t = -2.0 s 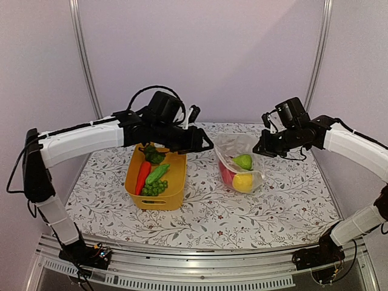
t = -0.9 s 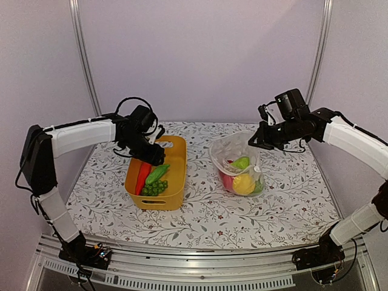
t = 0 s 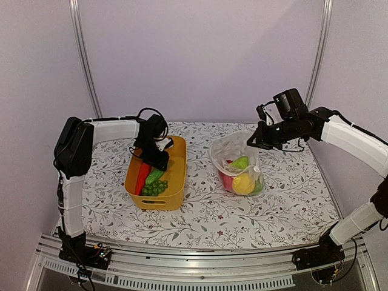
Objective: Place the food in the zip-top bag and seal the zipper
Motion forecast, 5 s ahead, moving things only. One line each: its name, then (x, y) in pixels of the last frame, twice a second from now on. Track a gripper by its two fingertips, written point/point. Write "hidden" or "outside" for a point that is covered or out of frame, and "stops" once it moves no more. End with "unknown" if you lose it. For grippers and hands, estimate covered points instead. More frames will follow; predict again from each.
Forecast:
clear zip-top bag: (238, 162) (238, 162) (238, 162) (235, 162) (232, 164) (232, 165) (233, 165) (232, 164) (232, 163) (232, 156) (235, 165)
green cucumber: (156, 174) (156, 172) (163, 133) (202, 118) (226, 118) (233, 137) (229, 152) (221, 163) (219, 164) (221, 154) (224, 164)
yellow lemon: (244, 184) (244, 184) (244, 184) (241, 184) (239, 185) (238, 186) (237, 187) (239, 186) (237, 185) (235, 177) (240, 186)
red fruit: (229, 177) (229, 177) (229, 177) (227, 179) (224, 181) (222, 183) (223, 183) (227, 185) (227, 184) (226, 174) (230, 182)
green pear: (241, 164) (241, 164) (241, 164) (238, 165) (235, 166) (234, 166) (234, 166) (235, 166) (235, 165) (235, 158) (238, 167)
robot's left gripper: (157, 167)/(165, 171) (161, 165)/(165, 167) (165, 124)/(171, 125) (204, 101)/(209, 101) (225, 94)/(231, 96) (239, 127)/(244, 132) (229, 136)/(236, 140) (219, 110)/(244, 122) (179, 111)/(206, 115) (198, 158)/(209, 156) (213, 165)/(219, 161)
robot's right gripper: (248, 143)/(248, 143) (248, 142)/(248, 142) (248, 143)/(248, 143) (246, 143)/(246, 143) (243, 142)/(243, 142) (241, 144)/(241, 144) (241, 144)/(241, 144) (241, 144)/(241, 144) (240, 144)/(240, 144) (241, 135)/(242, 135) (244, 149)/(245, 149)

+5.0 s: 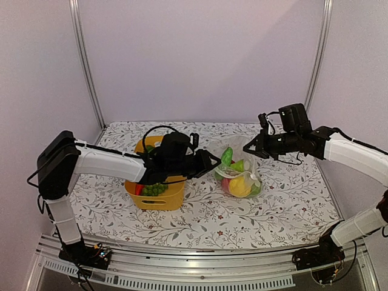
clear zip-top bag: (235, 165) (235, 165) (235, 164) (238, 159) (242, 155) (241, 158) (239, 160) stops
green cucumber: (224, 164) (225, 164) (225, 163) (232, 161) (240, 158) (239, 162) (236, 164) (233, 166) (232, 167) stops
yellow lemon: (240, 186) (239, 186) (239, 185) (243, 180) (248, 175) (245, 178) (242, 180) stops
red fruit: (230, 182) (230, 182) (230, 181) (227, 176) (229, 172) (233, 172) (235, 172) stops
green pear: (238, 167) (239, 167) (239, 166) (240, 178) (245, 184) (245, 171) (244, 163) stops
robot's left gripper: (213, 165)/(219, 161) (217, 166)/(222, 161) (220, 168)/(220, 167) (234, 135)/(234, 135) (238, 136)/(238, 136) (227, 143)/(231, 141) (199, 149)/(208, 148) (157, 149)/(171, 152) (151, 171)/(162, 176) (154, 180)/(164, 187) (158, 183)/(164, 188)
robot's right gripper: (244, 149)/(245, 149) (245, 147)/(245, 147) (245, 146)/(245, 146) (255, 135)/(255, 135) (257, 140)/(257, 140) (255, 144)/(255, 144) (252, 144)/(252, 144) (250, 144)/(250, 144) (249, 145)/(249, 145) (248, 147)/(248, 147) (249, 149)/(249, 149)

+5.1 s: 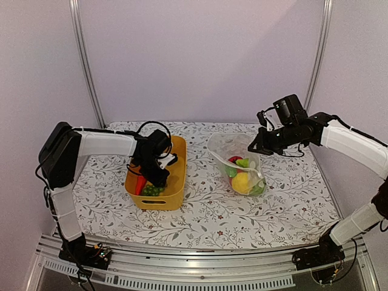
clear zip-top bag: (238, 163) (238, 163) (237, 163) (236, 164) (235, 165) (234, 166) (233, 168) (233, 169) stops
green cucumber: (232, 170) (232, 170) (231, 171) (230, 172) (229, 173) (228, 174) (225, 174) (225, 175) stops
bunch of green grapes: (154, 189) (157, 178) (157, 128) (177, 113) (207, 118) (231, 126) (234, 144) (235, 146) (236, 144) (236, 145) (235, 153)
yellow lemon: (242, 182) (242, 183) (241, 183) (241, 184) (240, 185) (239, 186) (237, 187) stops
red fruit: (235, 175) (235, 175) (235, 175) (235, 175) (234, 175) (233, 176) (232, 178) (231, 179) (231, 180) (231, 181) (232, 183)
green pear: (242, 164) (242, 164) (242, 164) (241, 165) (240, 166) (239, 167) (238, 168) (238, 169) stops
robot's left gripper: (160, 183)/(163, 186) (160, 165)/(161, 166) (157, 110)/(157, 111) (180, 78)/(180, 78) (220, 87)/(220, 87) (235, 103)/(235, 103) (237, 125)/(237, 125) (241, 135)/(241, 135) (240, 129)/(240, 130) (240, 122)/(240, 123) (237, 131)/(237, 131)

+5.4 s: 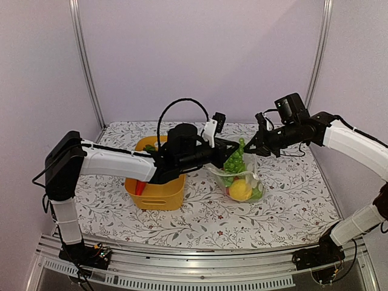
clear zip-top bag: (235, 172) (234, 171) (232, 170) (233, 171) (235, 172) (238, 169) (240, 165) (240, 167) (239, 169) stops
yellow lemon: (240, 190) (241, 190) (241, 190) (241, 191) (241, 191) (243, 189) (245, 186) (246, 188) (248, 189) stops
red fruit: (233, 185) (233, 183) (232, 181) hidden hidden hidden (227, 187) (228, 190) (229, 193) stops
robot's left gripper: (237, 145)/(237, 145) (234, 143)/(240, 146) (231, 115)/(244, 121) (217, 150)/(221, 162) (218, 175)/(221, 190) (223, 175)/(223, 175) (237, 163)/(237, 163) (242, 175)/(242, 175) (241, 166)/(241, 167) (235, 160)/(240, 170) (183, 136)/(198, 146)
robot's right gripper: (244, 150)/(244, 150) (244, 151)/(244, 151) (244, 151)/(244, 151) (244, 151)/(244, 151) (244, 152)/(244, 152) (248, 152)/(248, 152) (245, 143)/(245, 143) (243, 159)/(243, 159) (239, 154)/(239, 154) stops

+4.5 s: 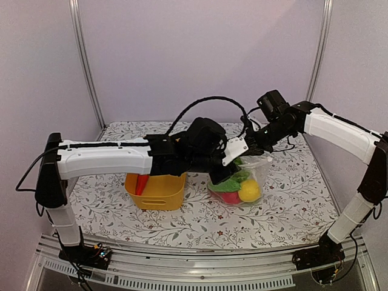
orange carrot with green leaves: (147, 168) (147, 168) (147, 168) (147, 168) (147, 168) (147, 168) (149, 170) (153, 171) (157, 171) stops
robot's left gripper: (235, 160)/(240, 170) (183, 136)/(198, 146) (143, 149)/(158, 151) (140, 162)/(155, 165) (138, 172)/(155, 177) (139, 176)/(155, 181) (142, 179)/(157, 183) (147, 179)/(158, 182) (150, 179)/(158, 181) (150, 182)/(160, 184) (153, 166)/(166, 168)

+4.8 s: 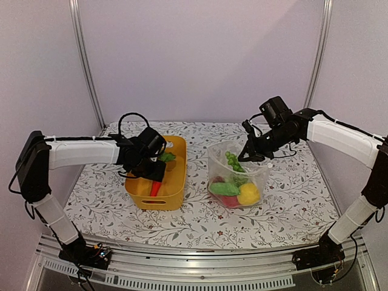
green cucumber: (224, 189) (224, 190) (224, 192) (224, 192) (224, 193) (224, 194) (224, 194) (224, 194) stops
bunch of green grapes: (236, 168) (236, 168) (237, 169) (237, 170) (237, 170) (238, 171) (238, 172) (238, 173) (237, 174) (237, 176) (237, 179)
orange carrot with green leaves: (160, 172) (158, 172) (156, 172) (156, 172) (156, 172) (156, 172) (156, 169) (165, 157) (193, 137) (221, 116) (242, 139)
robot's left gripper: (149, 173)/(163, 176) (151, 164)/(163, 166) (150, 172)/(161, 174) (150, 172)/(161, 174) (152, 170)/(161, 172) (153, 172)/(163, 174) (154, 172)/(162, 173) (154, 147)/(162, 147) (172, 95)/(178, 95) (228, 108)/(232, 114) (249, 135)/(253, 145)

